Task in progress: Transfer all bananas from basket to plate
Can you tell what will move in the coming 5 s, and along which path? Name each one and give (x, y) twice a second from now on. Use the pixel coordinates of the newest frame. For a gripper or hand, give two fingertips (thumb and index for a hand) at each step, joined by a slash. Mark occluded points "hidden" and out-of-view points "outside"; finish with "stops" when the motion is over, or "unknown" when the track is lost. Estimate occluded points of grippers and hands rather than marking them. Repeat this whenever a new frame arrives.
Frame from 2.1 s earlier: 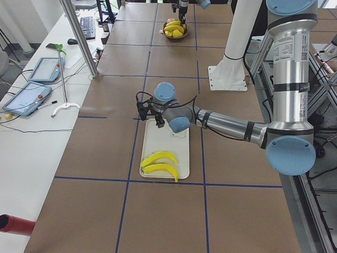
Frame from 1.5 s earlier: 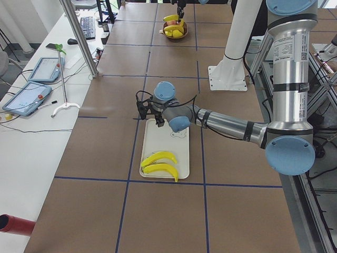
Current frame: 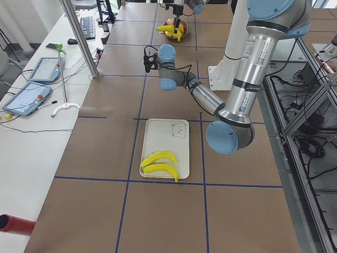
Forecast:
large yellow banana: (169, 30) (174, 44) (176, 50) (176, 51) (176, 53) (176, 53) (176, 53) (176, 57) (175, 67) (175, 83) (171, 102)
robot's left gripper: (160, 77)/(158, 63) (164, 66)/(161, 52) (165, 60)/(162, 46) (168, 58)/(165, 45) (170, 60)/(167, 47) (170, 57)/(168, 49) (169, 57)/(168, 51) (168, 59)/(167, 54) (167, 70)/(165, 66) (166, 90)/(163, 87) (166, 111)/(163, 107)
robot's right gripper: (174, 32)/(174, 32) (179, 45)/(178, 46) (182, 53)/(181, 53) (183, 58)/(182, 58) (183, 59)/(182, 60) (183, 59)/(182, 60) (183, 59)/(182, 59) (182, 55)/(180, 56) (177, 45)/(176, 46) (170, 35)/(170, 35) (167, 32)/(166, 29)

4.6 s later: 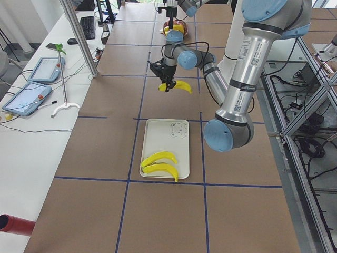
large yellow banana: (175, 86) (171, 105) (166, 125) (162, 142) (160, 150) stops
robot's left gripper: (167, 95)/(163, 91) (165, 113)/(162, 110) (158, 129)/(154, 125) (153, 149)/(149, 144) (153, 155)/(148, 149) (153, 144)/(144, 132) (155, 126)/(147, 113) (156, 124)/(149, 111) stops
robot's right gripper: (169, 34)/(169, 34) (167, 31)/(166, 28) (168, 23)/(166, 20) (170, 18)/(167, 14) (170, 18)/(168, 14) (171, 17)/(168, 13) (177, 15)/(174, 10) (178, 22)/(176, 17) (180, 26)/(177, 22) (181, 30)/(179, 25) (181, 30)/(179, 27)

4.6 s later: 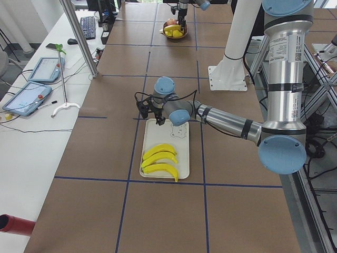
slim yellow banana: (174, 28) (174, 28) (173, 25) (169, 21) (167, 21) (165, 25) (168, 34) (170, 43) (172, 51) stops
human hand: outside outside outside outside outside (81, 7)/(80, 11) (69, 10)/(67, 13) (56, 13)/(54, 16) (43, 16)/(41, 20) (31, 22)/(28, 25) (21, 22)/(18, 25)
robot's left gripper: (157, 123)/(150, 110) (157, 124)/(150, 110) (157, 123)/(150, 110) (157, 118)/(151, 105) (155, 100)/(151, 86) (159, 81)/(156, 67) (161, 66)/(158, 52) (166, 57)/(164, 44) (169, 57)/(168, 43) (169, 57)/(168, 48) (168, 55)/(168, 50)
robot's right gripper: (181, 30)/(179, 26) (181, 30)/(179, 27) (180, 28)/(178, 26) (177, 22)/(176, 21) (173, 26)/(172, 25) (173, 34)/(172, 34) (175, 42)/(175, 42) (182, 52)/(181, 53) (182, 58)/(181, 59) stops

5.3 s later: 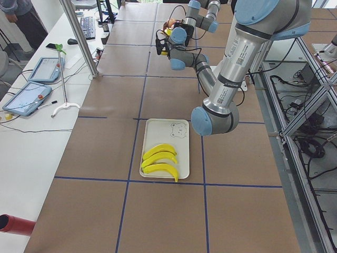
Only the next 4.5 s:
slim yellow banana: (173, 53) (171, 71) (170, 89) (166, 109) (161, 129) (159, 135) (159, 138) hidden hidden hidden
human hand: (16, 20)/(14, 22) (16, 18)/(14, 21) (16, 17)/(14, 20) (17, 16)/(15, 19) (20, 16)/(18, 19) (22, 17)/(21, 21) (25, 18)/(23, 22) (31, 18)/(31, 22) (40, 18)/(41, 20) (34, 22)/(35, 26)
robot's left gripper: (168, 56)/(167, 51) (166, 71)/(165, 66) (162, 96)/(160, 93) (155, 120)/(152, 117) (152, 140)/(148, 137) (153, 145)/(147, 138) (155, 146)/(149, 132) (160, 160)/(163, 144) (169, 173)/(173, 156) (169, 179)/(172, 161)
robot's right gripper: (183, 54)/(180, 56) (173, 44)/(172, 45) (166, 35)/(165, 33) (166, 22)/(164, 19) (170, 16)/(166, 12) (171, 15)/(167, 11) (173, 12)/(169, 8) (175, 7)/(171, 3) (178, 3)/outside outside

